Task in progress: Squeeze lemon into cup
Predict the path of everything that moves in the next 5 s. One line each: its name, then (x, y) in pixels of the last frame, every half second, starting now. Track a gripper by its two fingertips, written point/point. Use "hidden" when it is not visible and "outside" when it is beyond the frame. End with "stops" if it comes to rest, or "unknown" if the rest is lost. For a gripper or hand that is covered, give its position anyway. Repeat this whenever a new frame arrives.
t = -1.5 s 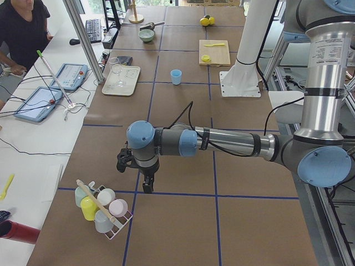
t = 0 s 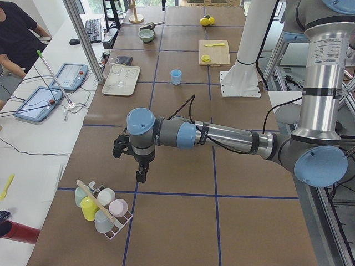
robot's left gripper: (144, 180)/(149, 161) (143, 174)/(150, 156) (142, 162)/(148, 146) (144, 156)/(150, 140) (145, 156)/(150, 140) (145, 156)/(151, 141) stops
robot's right gripper: (163, 10)/(163, 7) (165, 24)/(166, 20) (175, 37)/(176, 32) (189, 50)/(190, 45) (200, 57)/(200, 52) (203, 60)/(203, 55) stops

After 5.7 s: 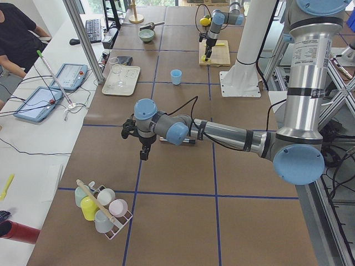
lemon slice: (205, 58) (204, 57) (204, 57) (204, 57) (203, 56) (201, 54) (199, 52) (193, 54) (183, 61) (173, 68) (173, 68)
robot's right gripper: (205, 61)/(205, 57) (205, 61)/(204, 57) (205, 61)/(204, 57) (204, 59)/(204, 56) (204, 58)/(203, 55) (201, 57)/(201, 54) (199, 52)/(200, 49) (195, 53)/(195, 50) (182, 63)/(183, 60) (173, 70)/(174, 66) (171, 70)/(173, 67)

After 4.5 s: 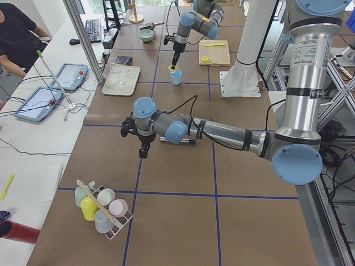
robot's left gripper: (145, 157)/(151, 141) (145, 155)/(151, 140) (145, 155)/(151, 139) (145, 155)/(151, 139) (144, 154)/(150, 138) (149, 144)/(152, 130) (161, 139)/(163, 125) (166, 135)/(169, 122) (168, 140)/(170, 128) (169, 144)/(171, 131) (169, 146)/(171, 134)
robot's right gripper: (172, 70)/(174, 66) (171, 70)/(173, 67) (173, 71)/(175, 67) (174, 71)/(176, 67) (174, 71)/(176, 65) (172, 57)/(173, 50) (166, 39)/(165, 32) (164, 24)/(163, 18) stops

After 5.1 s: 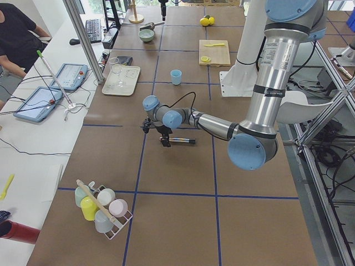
steel muddler with black tip: (177, 140) (177, 140) (177, 140) (177, 137) (173, 126) (165, 106) (158, 85) (157, 70) (163, 61) (162, 56) (162, 51)
robot's left gripper: (169, 147)/(171, 134) (170, 146)/(171, 136) (170, 144)/(171, 138) (171, 142)/(171, 139) (166, 129)/(167, 126) (151, 102)/(153, 99) (142, 76)/(143, 73) (155, 71)/(155, 67) (158, 57)/(159, 53) (157, 53)/(158, 49) (158, 47)/(158, 43)

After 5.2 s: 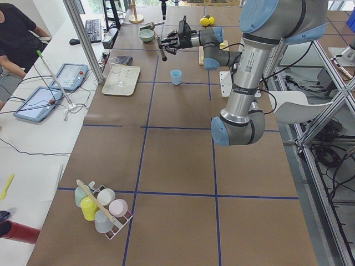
steel muddler with black tip: (161, 49) (163, 53) (166, 55) (169, 54) (170, 57) (171, 58) (172, 61) (172, 65) (173, 63) (173, 57) (174, 52)
robot's left gripper: (158, 48)/(159, 44) (159, 51)/(160, 48) (163, 52)/(164, 49) (166, 51)/(168, 48) (168, 54)/(169, 51) (169, 55)/(170, 52) (169, 57)/(171, 54) (170, 62)/(172, 60) (171, 64)/(172, 62) (172, 59)/(173, 57) (173, 51)/(174, 48)
robot's right gripper: (164, 20)/(164, 15) (165, 14)/(165, 9) (168, 9)/(167, 4) stops

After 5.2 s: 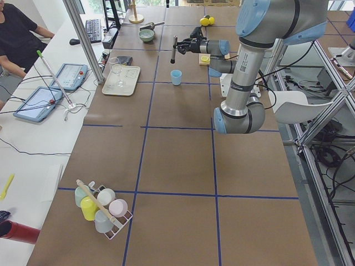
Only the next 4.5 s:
steel muddler with black tip: (174, 50) (170, 47) (160, 52) (148, 63) (153, 78) (164, 95) (169, 109) (171, 121) (173, 130) (173, 136)
robot's left gripper: (173, 46)/(175, 44) (169, 41)/(171, 38) (157, 50)/(160, 48) (140, 60)/(144, 57) (147, 72)/(150, 69) (157, 91)/(159, 88) (163, 115)/(164, 111) (164, 126)/(165, 123) (169, 130)/(170, 127) (167, 138)/(168, 134)

